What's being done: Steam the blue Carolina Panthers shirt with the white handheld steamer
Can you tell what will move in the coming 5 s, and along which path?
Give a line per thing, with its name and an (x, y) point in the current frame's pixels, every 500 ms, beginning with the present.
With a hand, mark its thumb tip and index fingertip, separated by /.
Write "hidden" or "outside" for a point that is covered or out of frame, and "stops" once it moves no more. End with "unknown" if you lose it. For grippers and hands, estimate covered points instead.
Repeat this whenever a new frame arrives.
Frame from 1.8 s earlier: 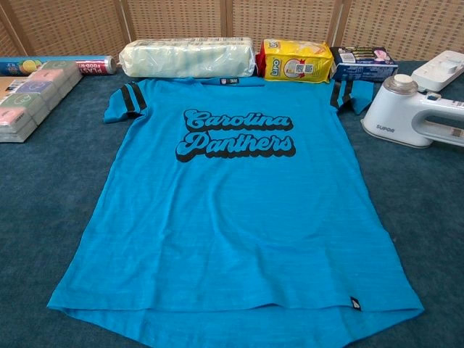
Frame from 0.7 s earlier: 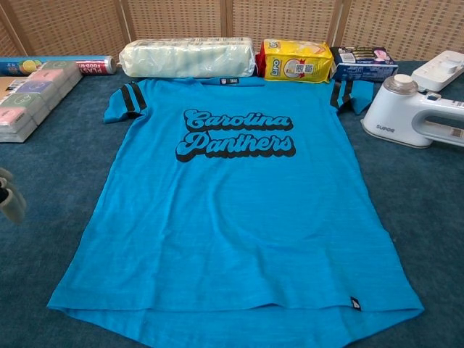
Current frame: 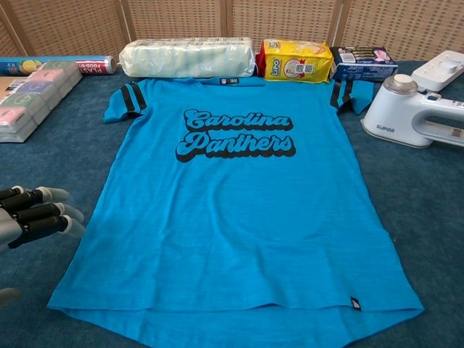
left robot hand: (20, 293)/(83, 234) (55, 288)/(117, 235) (82, 280)/(138, 229) (77, 281)/(118, 251) (75, 275)/(97, 267) (82, 262)/(89, 274) (90, 240)/(94, 259) (95, 222)/(102, 241) (100, 219)/(106, 239) stops

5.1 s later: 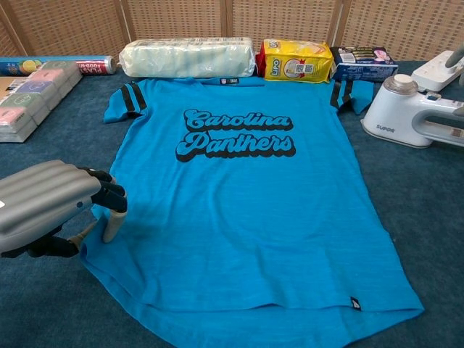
white handheld steamer: (415, 115) (415, 115) (415, 115) (421, 112) (423, 111) (423, 110) (423, 107) (416, 106) (415, 107) (411, 106) (400, 93)
right robot hand: (454, 113)/(447, 66) (440, 122)/(435, 79) (439, 121)/(436, 81) (449, 115)/(446, 77) (445, 115)/(443, 83) (441, 115)/(439, 89) (437, 109)/(437, 86) (432, 109)/(435, 86) (433, 111)/(435, 87) (426, 111)/(432, 85) (413, 101)/(423, 72)

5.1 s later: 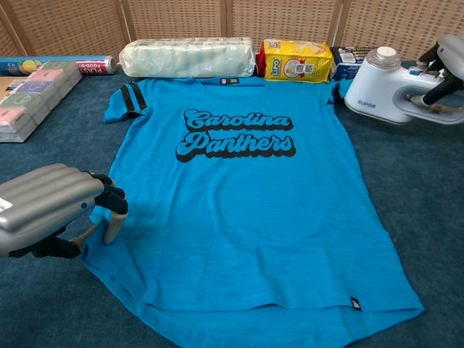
white handheld steamer: (397, 90) (375, 102) (356, 134) (327, 157) (302, 165) (306, 164) (311, 168) (287, 191) (279, 215) (278, 231) (284, 208)
right robot hand: (410, 99)/(420, 69) (388, 110)/(393, 79) (370, 139)/(368, 109) (340, 161)/(336, 133) (316, 169)/(310, 140) (320, 168)/(315, 139) (325, 174)/(320, 145) (302, 196)/(295, 166) (295, 222)/(286, 190) (294, 239)/(285, 207) (299, 214)/(291, 183)

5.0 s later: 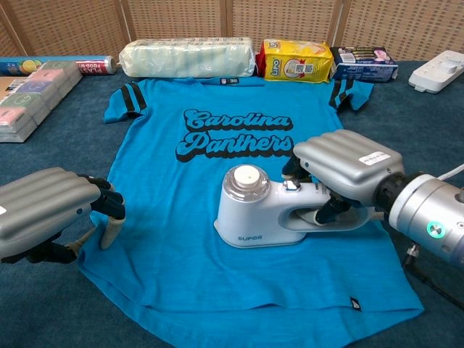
white handheld steamer: (284, 208) (297, 178) (312, 156) (306, 160) (292, 179) (310, 163) (322, 151) (308, 157) (291, 180) (282, 212) (295, 224)
right robot hand: (299, 214)/(291, 183) (312, 183)/(307, 154) (326, 162)/(322, 133) (320, 166)/(315, 137) (306, 185)/(300, 155) (324, 168)/(319, 140) (336, 156)/(331, 129) (322, 163)/(316, 135) (306, 186)/(298, 157) (298, 217)/(289, 187) (311, 228)/(300, 197)

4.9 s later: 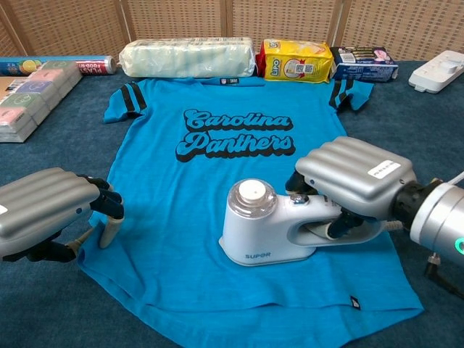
white handheld steamer: (293, 223) (302, 227) (302, 196) (315, 171) (335, 152) (370, 130) (404, 112) (420, 108) (415, 115) (417, 119) (418, 120)
right robot hand: (309, 228)/(299, 197) (318, 230)/(307, 199) (318, 199)/(310, 170) (330, 176)/(323, 148) (350, 159)/(346, 130) (383, 132)/(380, 103) (415, 111)/(416, 83) (431, 108)/(438, 80) (429, 121)/(433, 91) (432, 125)/(428, 75) (432, 128)/(424, 72)

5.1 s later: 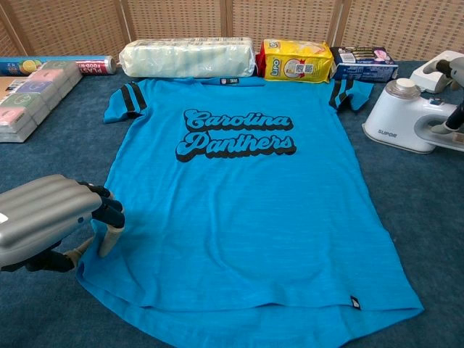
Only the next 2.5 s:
left robot hand: (95, 236)/(101, 256) (69, 268)/(86, 270) (45, 297)/(94, 261) (20, 291)/(102, 207) (0, 243)/(38, 157) outside
right robot hand: (431, 129)/(423, 72) (434, 133)/(423, 74) (434, 123)/(421, 61) (438, 120)/(426, 57) (456, 99)/(450, 39) outside

